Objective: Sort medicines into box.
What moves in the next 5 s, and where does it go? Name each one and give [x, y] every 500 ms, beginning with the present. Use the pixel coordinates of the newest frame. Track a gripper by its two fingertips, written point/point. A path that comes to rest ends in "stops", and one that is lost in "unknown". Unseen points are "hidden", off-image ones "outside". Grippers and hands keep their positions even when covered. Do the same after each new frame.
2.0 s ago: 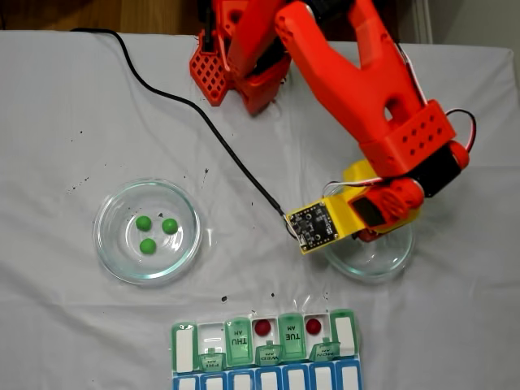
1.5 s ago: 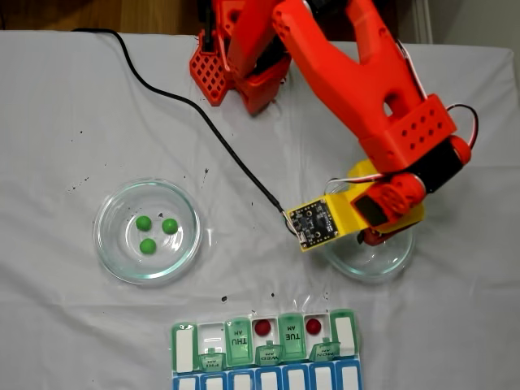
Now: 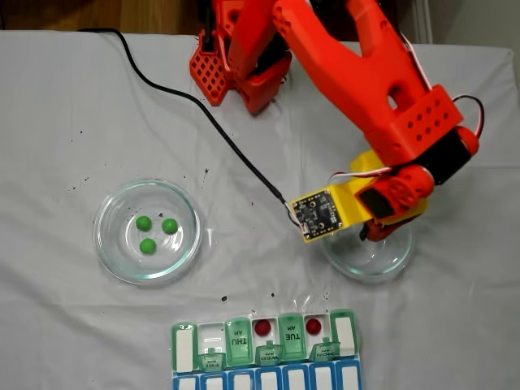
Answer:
clear glass bowl: [366, 232] [366, 232] [366, 231] [366, 231] [366, 231] [366, 227] [368, 222] [369, 221] [370, 219] [369, 220] [367, 225]
gripper: [342, 186]/[354, 217] [342, 187]/[354, 217] [348, 187]/[361, 214] [367, 193]/[383, 217] [359, 193]/[371, 215] [356, 187]/[368, 207] [352, 179]/[364, 199] [349, 175]/[362, 196] [348, 172]/[358, 187] [346, 169]/[350, 176] [351, 178]/[356, 185]

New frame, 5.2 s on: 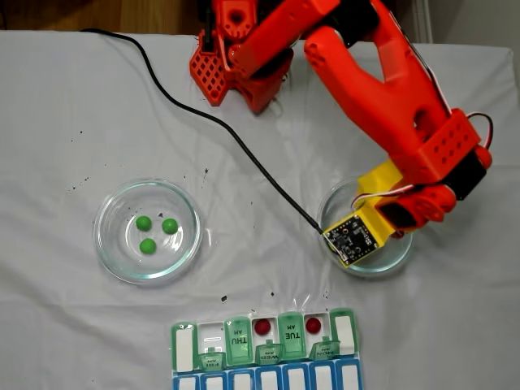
gripper: [352, 191]/[357, 198] [367, 224]/[374, 231] [307, 271]/[313, 280] [233, 298]/[237, 307] [203, 321]/[205, 331] [214, 314]/[217, 323] [218, 323]/[220, 332] [208, 335]/[210, 344] [200, 349]/[203, 360] [202, 345]/[206, 361] [191, 302]/[194, 311]

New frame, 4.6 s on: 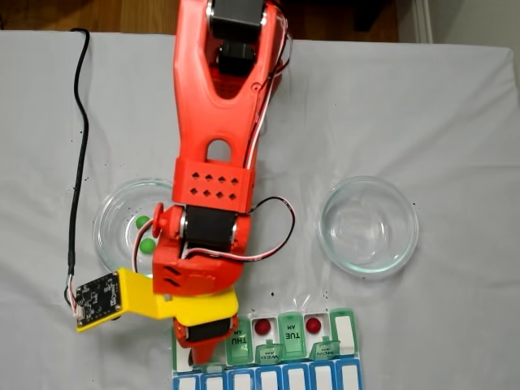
gripper: [202, 342]/[206, 359] [179, 292]/[180, 294] [169, 237]/[169, 237] [153, 205]/[162, 219] [154, 205]/[163, 221] [157, 216]/[169, 237] [161, 217]/[172, 237] [169, 215]/[181, 234] [167, 219]/[178, 236] [168, 219]/[178, 234] [166, 217]/[175, 232]

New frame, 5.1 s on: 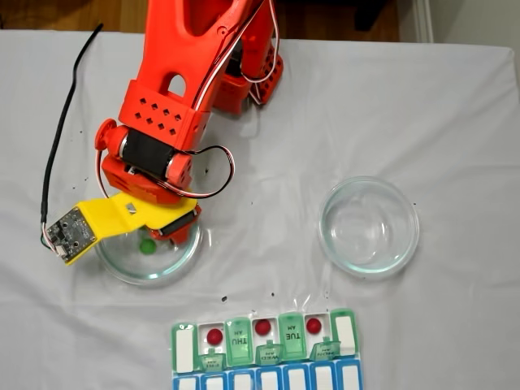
green pill: hidden hidden hidden hidden hidden [217, 269] [292, 308] [316, 325] [316, 322] [311, 315] [310, 312]
gripper: [165, 217]/[175, 232] [165, 218]/[175, 232] [165, 218]/[172, 227] [165, 218]/[170, 225] [154, 222]/[158, 230] [218, 271]/[221, 279] [291, 299]/[295, 307] [315, 316]/[320, 325] [320, 328]/[326, 336] [307, 303]/[311, 310] [308, 304]/[314, 312]

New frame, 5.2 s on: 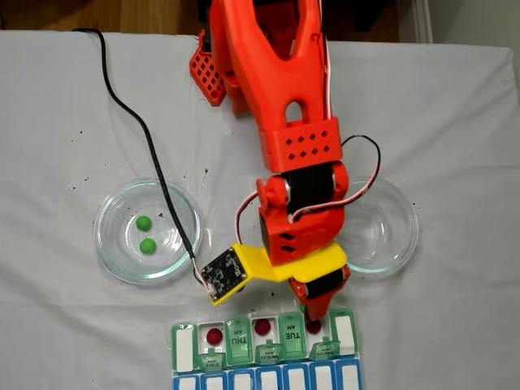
green pill: [310, 313] [312, 328] [320, 337] stops
gripper: [306, 305]/[311, 312] [305, 323]/[310, 331] [319, 324]/[325, 332] [316, 324]/[322, 332] [321, 326]/[330, 337] [309, 314]/[320, 329] [272, 262]/[272, 262] [199, 221]/[199, 222] [168, 207]/[168, 207] [150, 207]/[160, 208] [139, 225]/[157, 226]

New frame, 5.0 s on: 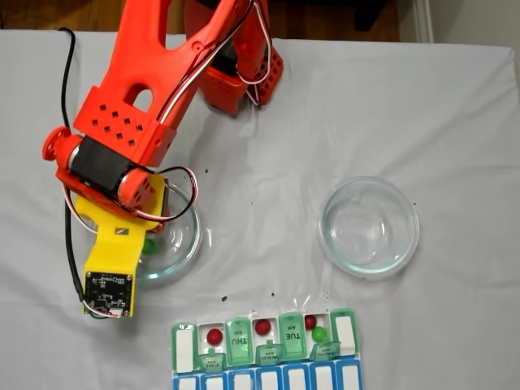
gripper: [139, 225]/[157, 226] [144, 224]/[163, 225] [144, 223]/[165, 224] [138, 230]/[160, 231] [143, 230]/[158, 231] [147, 228]/[156, 228] [156, 236]/[165, 240] [241, 298]/[248, 305] [257, 321]/[263, 329] [259, 338]/[266, 348] [250, 313]/[264, 330]

